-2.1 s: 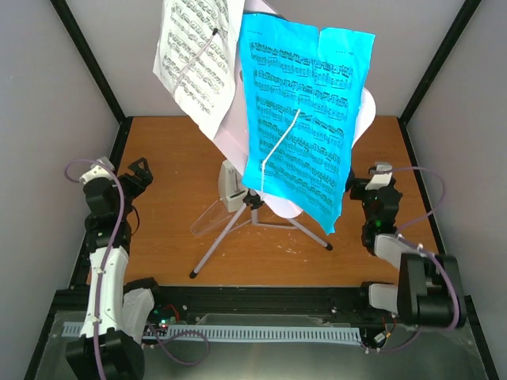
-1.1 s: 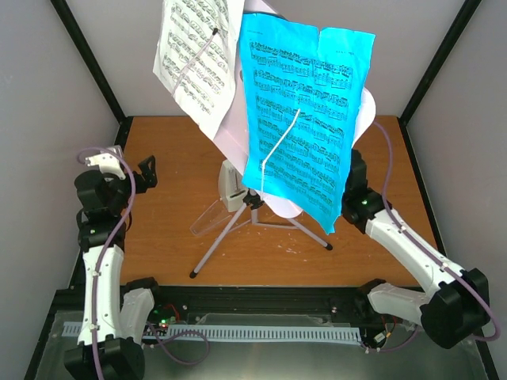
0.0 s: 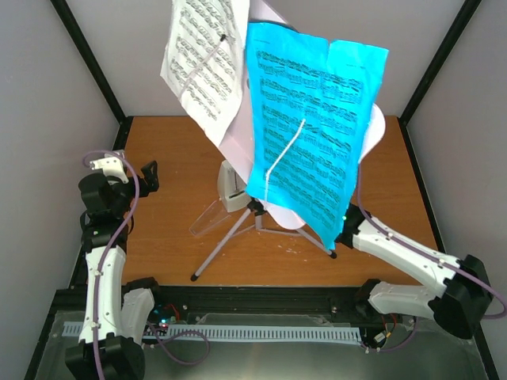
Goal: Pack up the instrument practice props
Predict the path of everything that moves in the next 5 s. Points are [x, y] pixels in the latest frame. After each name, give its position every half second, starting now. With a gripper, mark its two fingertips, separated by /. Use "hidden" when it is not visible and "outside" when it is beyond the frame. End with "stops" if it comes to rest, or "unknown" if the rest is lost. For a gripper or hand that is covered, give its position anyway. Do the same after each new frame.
music stand with sheet music: [276, 128] [313, 122] [321, 105] [345, 97] [361, 96] [358, 91] stops
white metronome: [233, 187] [233, 186] [238, 174] [247, 157] [250, 152] stops
clear plastic metronome cover: [210, 218] [209, 218] [201, 212] stops
robot's left gripper: [125, 167]/[154, 163] [125, 167]/[155, 163] [125, 167]/[155, 163] [125, 167]/[155, 163] [126, 168]/[155, 164] [126, 169]/[156, 165] [135, 170]/[162, 166] [201, 143]/[224, 141] [239, 139]/[266, 137] [243, 128]/[260, 127] [243, 126]/[256, 127]
robot's right gripper: [249, 185]/[252, 180] [284, 169]/[289, 167] [315, 139]/[321, 138] [344, 132]/[350, 132] [365, 121]/[371, 122] [363, 113]/[368, 115] [349, 130]/[382, 136] [358, 155]/[389, 166] [352, 166]/[383, 175] [347, 168]/[378, 175] [346, 168]/[377, 174]

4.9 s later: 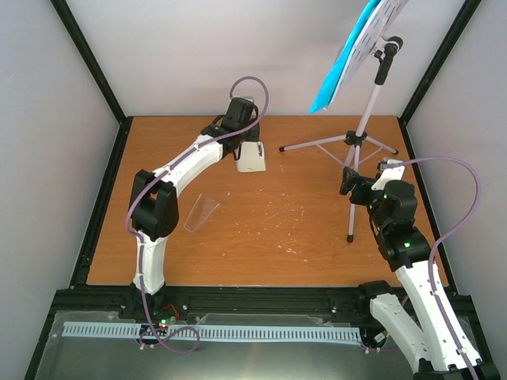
white metronome: [250, 150] [252, 149] [254, 153] [257, 178] [260, 195] [260, 195] [260, 195] [258, 197] [255, 203] stops
robot's left gripper: [244, 126]/[255, 127] [244, 129]/[259, 131] [249, 132]/[260, 136] [254, 166]/[262, 176] [225, 156]/[250, 173] [239, 216]/[251, 216] [243, 215]/[251, 213] [239, 212]/[246, 211] [227, 200]/[235, 199] [230, 202]/[239, 200] [235, 200]/[244, 200]
robot's right gripper: [346, 168]/[377, 174] [344, 168]/[375, 173] [341, 169]/[372, 173] [323, 172]/[350, 169] [309, 178]/[332, 178] [288, 188]/[300, 187] [280, 188]/[291, 187] [271, 192]/[282, 189] [270, 208]/[280, 204] [273, 206]/[282, 203] [267, 215]/[276, 211]

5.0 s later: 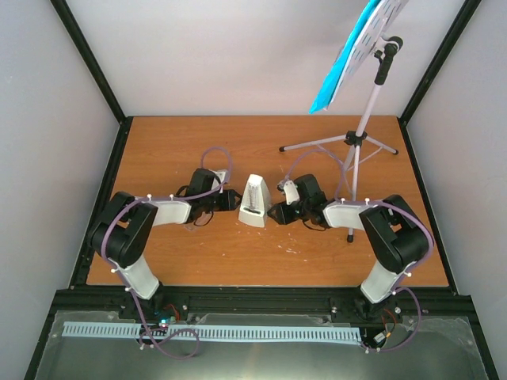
white metronome: [255, 202] [260, 215] stops
robot's left gripper: [235, 200]/[244, 200] [235, 218]/[244, 219] [218, 193]/[239, 194] [182, 143]/[204, 146] [165, 154]/[193, 156] [165, 154]/[193, 156] [165, 155]/[193, 157] [167, 156]/[194, 158] [169, 156]/[196, 159] [187, 159]/[210, 166] [231, 167]/[242, 178]
robot's right gripper: [267, 214]/[276, 210] [267, 238]/[277, 233] [272, 227]/[292, 215] [256, 201]/[274, 179] [246, 203]/[262, 180] [248, 207]/[265, 186] [248, 208]/[264, 186] [249, 213]/[265, 191] [251, 214]/[266, 194] [254, 213]/[265, 198] [254, 212]/[264, 199]

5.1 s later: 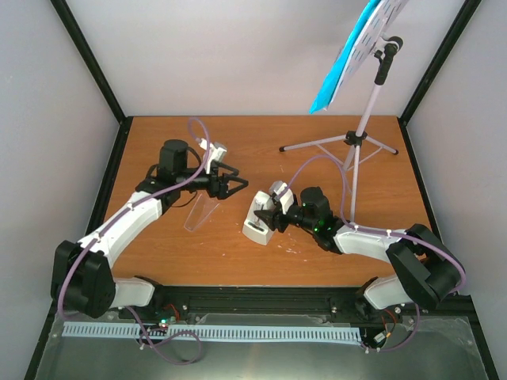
robot's left gripper: [239, 173]/[248, 184] [254, 188]/[259, 198] [256, 191]/[260, 200] [255, 191]/[259, 199] [230, 177]/[245, 192] [245, 202]/[262, 215] [252, 195]/[265, 209] [254, 197]/[264, 209] stops
robot's right gripper: [254, 212]/[264, 199] [254, 212]/[264, 199] [253, 211]/[263, 197] [251, 211]/[264, 196] [261, 205]/[280, 181] [287, 201]/[313, 185] [289, 202]/[315, 187] stops

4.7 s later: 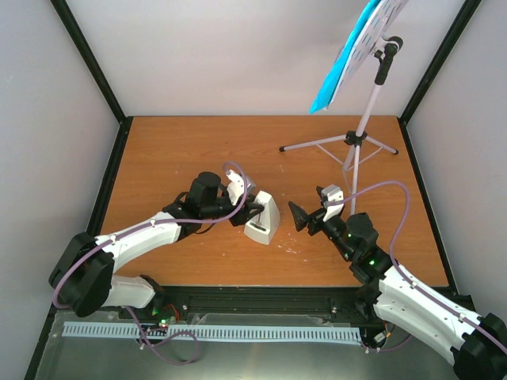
clear plastic metronome cover: hidden hidden hidden hidden [201, 212] [203, 212] [213, 216] [221, 220] [219, 224] stops
robot's left gripper: [256, 199]/[264, 209] [256, 200]/[263, 209] [230, 202]/[246, 213] [187, 205]/[203, 201] [189, 201]/[201, 199] [193, 203]/[198, 202] [203, 199]/[203, 199] [219, 218]/[219, 218] [219, 229]/[219, 228] stops
robot's right gripper: [290, 202]/[317, 188] [291, 201]/[318, 187] [289, 204]/[315, 190] [285, 206]/[310, 193] [285, 207]/[309, 194] [285, 208]/[309, 194] [278, 207]/[301, 190] [239, 237]/[255, 204] [210, 262]/[219, 228] [206, 244]/[213, 222] [205, 235]/[211, 220]

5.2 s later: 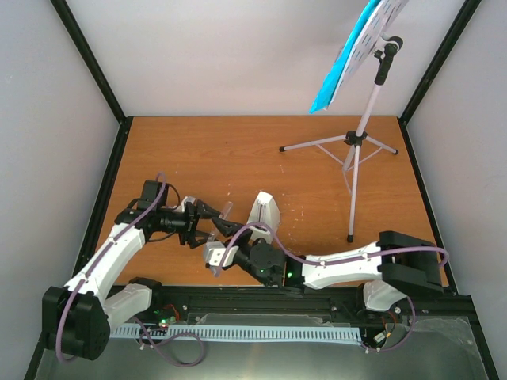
clear plastic metronome cover: [219, 223] [260, 225] [284, 223] [279, 217] [277, 209] [296, 210] [287, 215] [278, 215] [272, 215] stops
robot's left gripper: [215, 238]/[223, 216] [209, 222]/[223, 208] [226, 215]/[238, 210] [231, 218]/[240, 215] [235, 225]/[242, 222] [243, 225]/[255, 221] [185, 148]/[208, 146] [160, 153]/[190, 152] stops
robot's right gripper: [206, 235]/[213, 220] [245, 227]/[256, 210] [280, 219]/[292, 212] [276, 215]/[288, 209] [269, 202]/[282, 196] [293, 199]/[308, 195] [280, 211]/[295, 205] [266, 211]/[281, 206] stops

